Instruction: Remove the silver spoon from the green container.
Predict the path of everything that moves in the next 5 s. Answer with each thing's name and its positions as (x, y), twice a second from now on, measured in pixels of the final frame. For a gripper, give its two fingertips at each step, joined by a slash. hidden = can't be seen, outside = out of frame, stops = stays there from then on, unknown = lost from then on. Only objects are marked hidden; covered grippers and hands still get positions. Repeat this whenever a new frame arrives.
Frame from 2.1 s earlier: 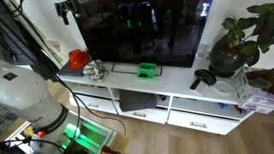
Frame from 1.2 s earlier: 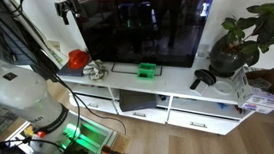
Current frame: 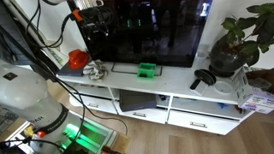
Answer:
gripper: (108, 40)/(95, 43) (120, 52)/(107, 54) (120, 55)/(108, 56) (120, 56)/(107, 55) (127, 60)/(116, 56) (131, 66)/(124, 61) (133, 68)/(127, 62) (133, 68)/(129, 61) (135, 70)/(132, 63) (136, 70)/(135, 63) (137, 70)/(137, 65)

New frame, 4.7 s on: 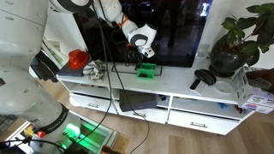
silver spoon: (146, 67) (145, 67) (144, 67) (145, 67) (145, 66) (145, 66) (146, 66) (149, 67) (160, 69) (165, 71) (169, 74)
gripper: (136, 70)/(136, 64) (138, 70)/(138, 66) (138, 69)/(138, 67) (138, 68)/(138, 67) (139, 68)/(139, 67) (139, 65)/(139, 64) (137, 65)/(137, 65) (142, 67)/(142, 67) (151, 70)/(151, 69) (156, 73)/(156, 72) (161, 76)/(160, 75)

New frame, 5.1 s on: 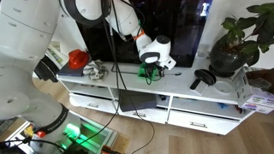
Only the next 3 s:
gripper: (161, 77)/(161, 76) (161, 77)/(161, 76) (162, 79)/(162, 78) (163, 81)/(162, 80) (162, 81)/(161, 80) (164, 81)/(161, 75) (166, 80)/(160, 71)

